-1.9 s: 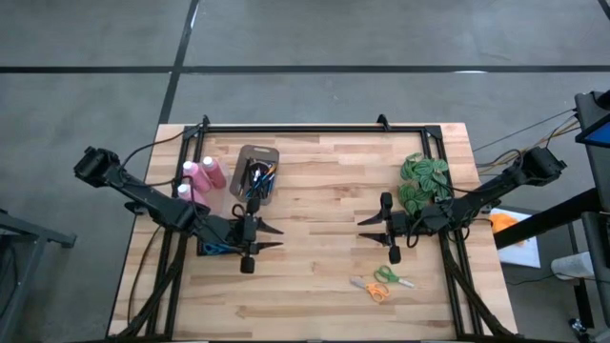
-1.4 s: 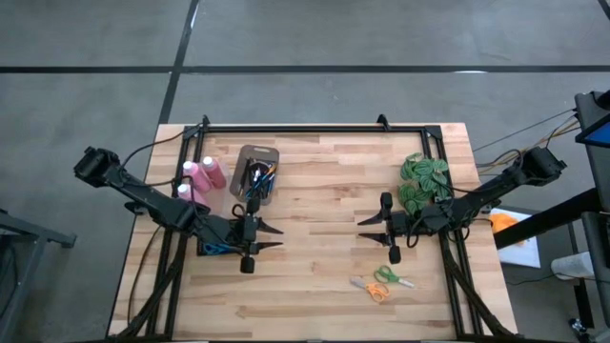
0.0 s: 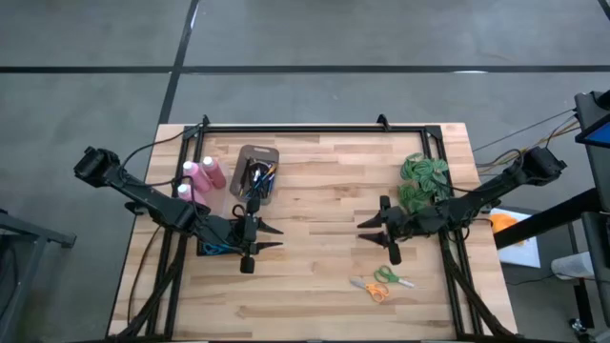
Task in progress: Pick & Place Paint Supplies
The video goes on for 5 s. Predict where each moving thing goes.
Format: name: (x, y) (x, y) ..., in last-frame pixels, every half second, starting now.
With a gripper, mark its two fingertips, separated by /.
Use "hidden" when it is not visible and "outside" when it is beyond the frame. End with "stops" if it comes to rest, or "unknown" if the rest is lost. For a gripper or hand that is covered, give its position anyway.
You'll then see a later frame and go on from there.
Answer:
green-handled scissors: (392, 277) (392, 277) (392, 277) (391, 277) (390, 279) (389, 279) (389, 279) (388, 279) (388, 279) hidden (320, 257)
robot's right gripper: (358, 234)/(357, 226) (379, 248)/(381, 241) (388, 264)/(391, 257) (386, 266)/(389, 259) (387, 265)/(390, 259) (384, 269)/(386, 262) (380, 270)/(383, 263) (382, 265)/(382, 265) (381, 264)/(381, 264) (359, 258)/(359, 258) (329, 246)/(329, 245)

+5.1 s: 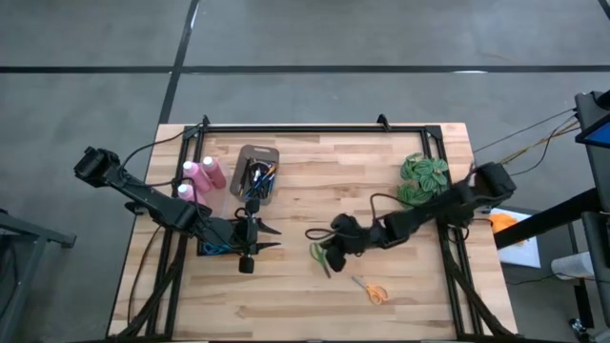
green-handled scissors: (320, 257) (289, 260) (284, 258) stops
robot's right gripper: (323, 244)/(323, 244) (289, 245)/(289, 244) (285, 246)/(286, 246) (288, 247)/(288, 247) (287, 249)/(289, 246) (285, 253)/(289, 247) (295, 252)/(298, 244) (334, 258)/(334, 248) (353, 245)/(353, 235) stops

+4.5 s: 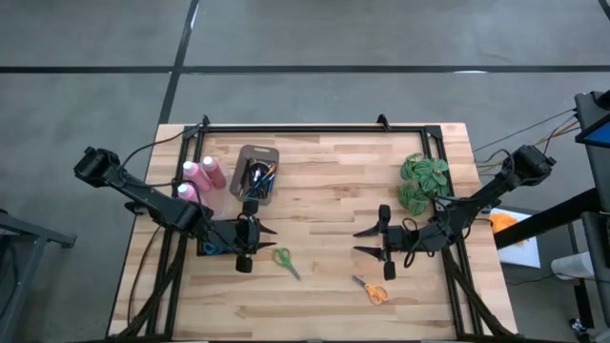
green-handled scissors: (285, 262) (285, 262) (285, 262) (285, 262) (285, 262) (285, 262) (285, 262) (284, 261) (282, 262) (273, 252) (265, 243)
robot's left gripper: (277, 234)/(276, 243) (277, 236)/(278, 244) (257, 230)/(263, 234) (260, 241)/(266, 245) (264, 248)/(271, 251) (269, 250)/(275, 253) (269, 249)/(275, 252) (269, 251)/(274, 253) (270, 251)/(271, 251) (275, 249)/(275, 249) (271, 234)/(271, 234)

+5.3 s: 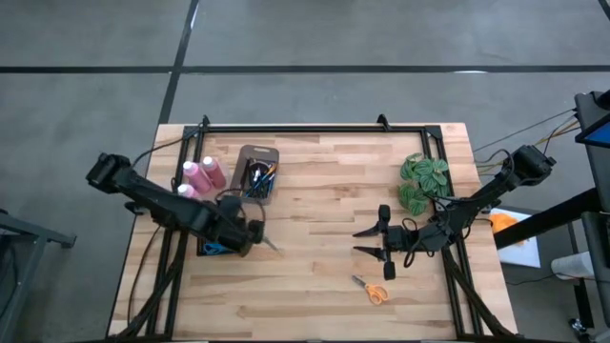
green-handled scissors: (259, 237) (246, 238) (233, 239) (222, 239) (222, 239) (223, 239) hidden hidden (224, 239) stops
robot's left gripper: (247, 226)/(247, 226) (210, 232)/(210, 232) (203, 233)/(203, 233) (205, 238)/(205, 238) (204, 240)/(208, 239) (209, 243)/(213, 242) (243, 225)/(246, 226) (279, 235)/(280, 240) (285, 249)/(285, 255) stops
robot's right gripper: (353, 246)/(353, 236) (353, 246)/(353, 236) (353, 246)/(353, 236) (353, 246)/(353, 236) (353, 246)/(353, 236) (353, 246)/(353, 236) (353, 246)/(353, 236) (353, 246)/(353, 236) (353, 246)/(353, 236) (353, 246)/(353, 236) (362, 275)/(358, 266)

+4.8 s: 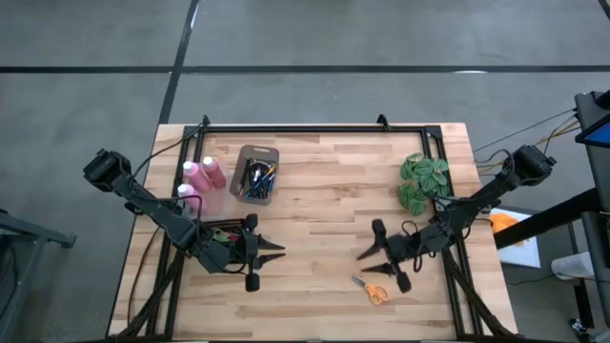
orange-handled scissors: (372, 291) (372, 291) (372, 291) (372, 291) (372, 291) (372, 291) (372, 291) (373, 289) (373, 290) (351, 277) (323, 261)
robot's right gripper: (358, 266)/(355, 256) (362, 275)/(358, 266) (363, 276)/(359, 268) (366, 285)/(364, 278) (374, 291)/(378, 284) (385, 290)/(389, 283) (384, 289)/(388, 283) (385, 287)/(386, 285) (384, 285)/(384, 284) (366, 280)/(366, 279) (333, 255)/(333, 255)

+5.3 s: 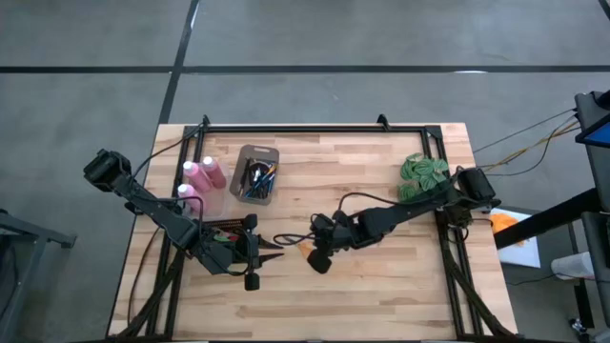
orange-handled scissors: (307, 251) (293, 251) (281, 252) stops
robot's right gripper: (317, 243)/(317, 243) (297, 239)/(297, 239) (292, 241)/(292, 240) (292, 244)/(293, 244) (295, 245)/(295, 244) (294, 245)/(294, 245) (293, 245)/(293, 245) (292, 247)/(295, 243) (292, 249)/(295, 245) (297, 260)/(298, 254) (325, 255)/(325, 249)

